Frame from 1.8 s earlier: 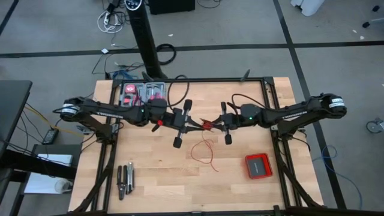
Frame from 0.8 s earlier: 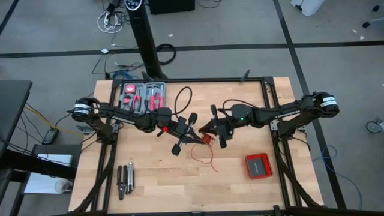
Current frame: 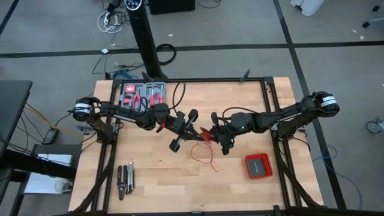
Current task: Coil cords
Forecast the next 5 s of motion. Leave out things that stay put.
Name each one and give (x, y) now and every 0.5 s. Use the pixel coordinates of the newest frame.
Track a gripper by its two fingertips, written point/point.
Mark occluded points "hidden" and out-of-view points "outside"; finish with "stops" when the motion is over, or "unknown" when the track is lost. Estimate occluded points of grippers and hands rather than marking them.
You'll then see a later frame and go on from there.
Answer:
red wire spool: (206, 136) (205, 136) (209, 131) (208, 123) (207, 122) (208, 124) (209, 124) (211, 121) (214, 113) (215, 104) (214, 103)
thin red wire: (204, 153) (205, 152) (206, 151) (206, 149) (205, 148) (206, 149) (206, 149) (207, 148) (208, 145) (209, 143) (208, 142)
robot's left gripper: (203, 140)/(203, 140) (203, 140)/(203, 140) (206, 136)/(206, 136) (206, 127)/(206, 127) (205, 128)/(205, 128) (206, 128)/(206, 128) (207, 129)/(207, 129) (207, 124)/(207, 128) (206, 121)/(207, 127) (215, 123)/(215, 129) (219, 120)/(220, 126)
robot's right gripper: (201, 139)/(201, 139) (213, 136)/(212, 133) (226, 132)/(226, 129) (220, 122)/(220, 118) (212, 119)/(212, 115) (208, 122)/(208, 118) (208, 121)/(208, 120) (208, 119)/(208, 119) (219, 108)/(219, 108) (218, 101)/(218, 101) (217, 100)/(217, 100)

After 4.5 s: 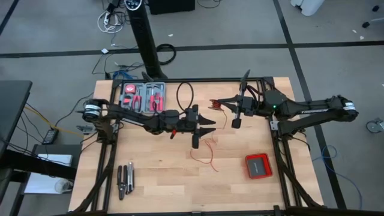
red wire spool: (215, 104) (214, 103) (214, 101) (213, 100) (211, 102) (211, 105) (214, 110) (219, 114) (219, 114) (215, 110) (209, 107)
robot's left gripper: (215, 123)/(215, 129) (219, 120)/(220, 126) (219, 122)/(220, 128) (219, 119)/(220, 125) (219, 123)/(219, 124) (217, 111)/(217, 111) (213, 106)/(213, 106) (211, 110)/(211, 110) (210, 113)/(210, 113) stops
robot's right gripper: (218, 101)/(218, 101) (217, 100)/(217, 100) (217, 97)/(217, 97) (215, 97)/(215, 97) (214, 98)/(214, 98) (215, 102)/(215, 102) (217, 105)/(217, 105) (221, 111)/(221, 111) (219, 110)/(219, 110) (214, 105)/(214, 105) (211, 102)/(211, 102)

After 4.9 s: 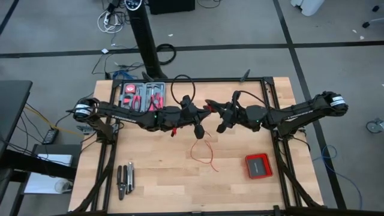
red wire spool: (209, 107) (209, 103) (209, 101) (208, 102) (209, 101) (210, 99) (211, 98) (210, 99) (210, 100) (211, 101) (211, 104)
robot's left gripper: (212, 113)/(212, 113) (211, 114)/(212, 116) (211, 115)/(212, 118) (211, 115)/(212, 118) (211, 115)/(211, 118) (210, 115)/(211, 118) (211, 117)/(211, 117) (211, 117)/(211, 117) (219, 119)/(219, 119) (220, 124)/(220, 124) (221, 125)/(221, 125)
robot's right gripper: (211, 103)/(211, 103) (211, 100)/(211, 100) (211, 98)/(211, 98) (210, 99)/(211, 99) (212, 97)/(212, 97) (214, 95)/(214, 95) (214, 95)/(214, 95) (213, 96)/(213, 96) (212, 96)/(212, 96) (213, 98)/(213, 98) (211, 99)/(211, 99)

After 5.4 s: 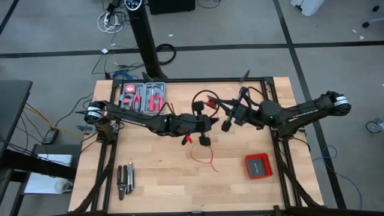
red wire spool: (212, 103) (214, 107) (214, 109) (215, 109) (215, 109) (216, 111) (216, 114) (217, 114) (218, 112) (220, 110) (221, 113)
robot's left gripper: (218, 119)/(218, 119) (216, 112)/(216, 112) (217, 109)/(217, 109) (218, 110)/(218, 110) (213, 108)/(213, 108) (209, 109)/(209, 109) (208, 106)/(209, 108) (202, 102)/(204, 104) (205, 105)/(206, 108) (214, 110)/(216, 113) (212, 112)/(213, 115)
robot's right gripper: (214, 99)/(214, 99) (217, 104)/(217, 104) (217, 105)/(217, 105) (218, 105)/(218, 105) (218, 104)/(218, 104) (219, 108)/(219, 108) (218, 110)/(218, 110) (218, 114)/(218, 114) (219, 112)/(219, 112) (219, 106)/(219, 106) (219, 107)/(219, 107)

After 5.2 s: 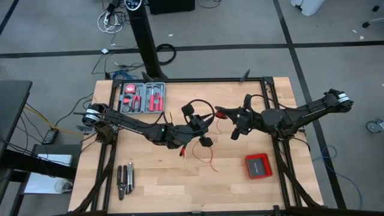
red wire spool: (221, 114) (224, 116) (223, 117) (216, 110) (214, 103) (211, 102) (210, 106) (208, 106) (207, 107) (206, 107) (206, 103)
robot's left gripper: (211, 113)/(212, 115) (219, 128)/(220, 131) (209, 123)/(210, 126) (203, 110)/(203, 113) (202, 107)/(202, 110) (202, 103)/(203, 106) (202, 100)/(202, 103) (202, 103)/(202, 106) stops
robot's right gripper: (221, 110)/(221, 110) (225, 112)/(225, 112) (222, 113)/(222, 113) (217, 106)/(217, 106) (216, 98)/(216, 98) (214, 96)/(214, 96) (211, 100)/(211, 100) (211, 100)/(211, 100) (208, 101)/(208, 101) (207, 104)/(207, 103) (220, 99)/(220, 96)

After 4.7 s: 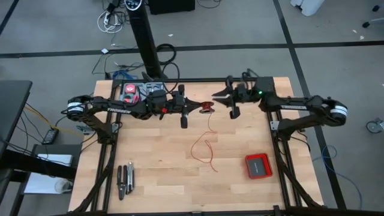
red wire spool: (206, 107) (205, 100) (203, 93) (201, 89) (201, 89) (202, 89) (201, 89) (201, 88) (200, 88) (200, 90) (201, 92)
thin red wire: (205, 143) (204, 141) (204, 137) (203, 135) (203, 135) (203, 135) (203, 135) (203, 134) (202, 133) (202, 131) (201, 129)
robot's left gripper: (202, 105)/(202, 105) (201, 101)/(201, 101) (199, 92)/(199, 92) (196, 88)/(196, 88) (196, 88)/(196, 88) (196, 89)/(196, 89) (196, 89)/(196, 89) (196, 88)/(196, 88) (195, 88)/(195, 88) (195, 89)/(195, 89) (197, 94)/(197, 94)
robot's right gripper: (212, 100)/(211, 97) (219, 108)/(218, 104) (214, 108)/(215, 105) (209, 109)/(210, 106) (208, 115)/(209, 112) (207, 118)/(208, 114) (207, 117)/(207, 116) (198, 113)/(198, 113) (195, 107)/(195, 107) (198, 101)/(198, 101) (208, 92)/(208, 92)

